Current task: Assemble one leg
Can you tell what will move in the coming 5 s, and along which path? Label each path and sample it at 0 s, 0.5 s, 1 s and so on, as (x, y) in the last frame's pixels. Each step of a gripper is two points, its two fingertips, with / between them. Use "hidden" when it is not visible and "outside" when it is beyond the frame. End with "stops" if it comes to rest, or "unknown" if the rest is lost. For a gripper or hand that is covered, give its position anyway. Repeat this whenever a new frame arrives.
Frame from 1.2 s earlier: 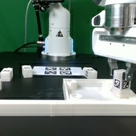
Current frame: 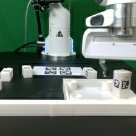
gripper: (110, 77)/outside (110, 78)/outside (111, 79)/(135, 77) (117, 78)/(129, 77) (116, 78)/(129, 79) (117, 77)/(127, 80) (118, 77)/(125, 80) (113, 77)/(131, 82) (111, 78)/outside (112, 79)/outside (112, 80)/outside

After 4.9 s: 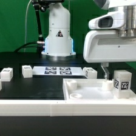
white table leg with tags: (122, 84) (123, 84) (122, 84) (122, 84) (122, 84) (122, 84) (122, 84) (122, 84) (122, 84) (121, 84) (119, 84)
gripper: (112, 80)/outside (114, 80)/(135, 79) (117, 81)/(129, 80) (116, 80)/(128, 81) (118, 79)/(126, 81) (115, 78)/(128, 82) (110, 78)/(135, 82) (110, 79)/outside (109, 79)/(134, 80) (114, 79)/(127, 79) (115, 79)/(127, 80)

